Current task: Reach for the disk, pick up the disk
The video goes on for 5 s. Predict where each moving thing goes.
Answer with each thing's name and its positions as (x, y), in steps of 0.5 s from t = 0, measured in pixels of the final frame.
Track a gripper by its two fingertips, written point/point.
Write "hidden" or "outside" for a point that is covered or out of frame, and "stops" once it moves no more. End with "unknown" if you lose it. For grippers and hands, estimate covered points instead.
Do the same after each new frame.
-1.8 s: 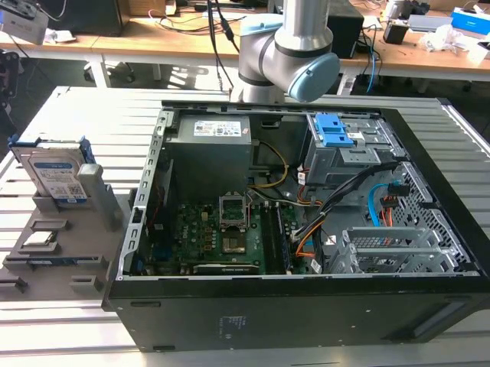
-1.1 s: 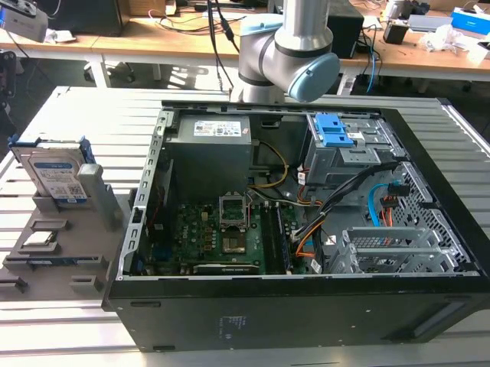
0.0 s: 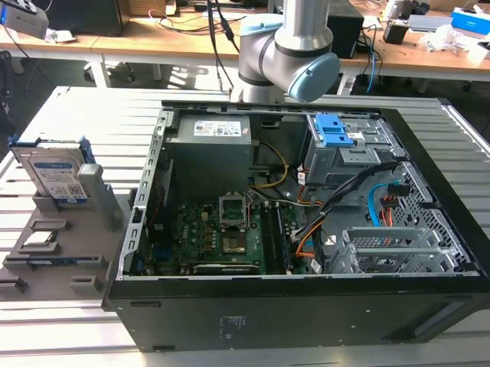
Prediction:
gripper: (3, 124)/(3, 124) (3, 124)/(3, 124) (3, 124)/(3, 124) (7, 118)/outside (9, 115)/outside (14, 109)/(2, 126) (19, 115)/(9, 131) (23, 120)/(13, 137) (27, 126)/(16, 142) (32, 131)/(22, 147) (37, 136)/(28, 153)

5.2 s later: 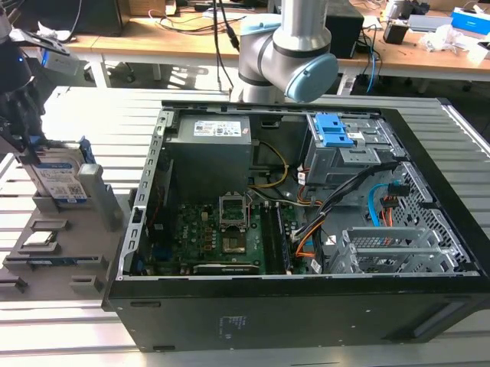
gripper: (39, 139)/(30, 155) (42, 143)/(33, 159) (43, 145)/(35, 162) (43, 146)/(35, 162) (44, 146)/(35, 162) stops

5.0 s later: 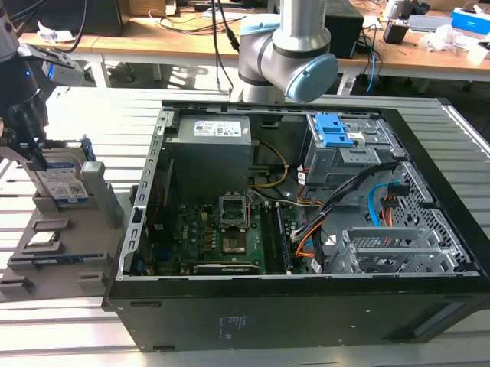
hard disk in blue caddy: (58, 172) (58, 172) (58, 171) (57, 170) (56, 168) (55, 165) (54, 163) (53, 160) (52, 158) (49, 156) (47, 154)
gripper: (43, 150)/(37, 161) (43, 150)/(38, 162) (43, 150)/(37, 161) (42, 147)/(36, 159) (40, 144)/(34, 156) (39, 141)/(33, 152) (38, 138)/(31, 150) (36, 136)/(30, 147) (35, 132)/(28, 144) (33, 128)/(26, 139) (30, 123)/(23, 134)

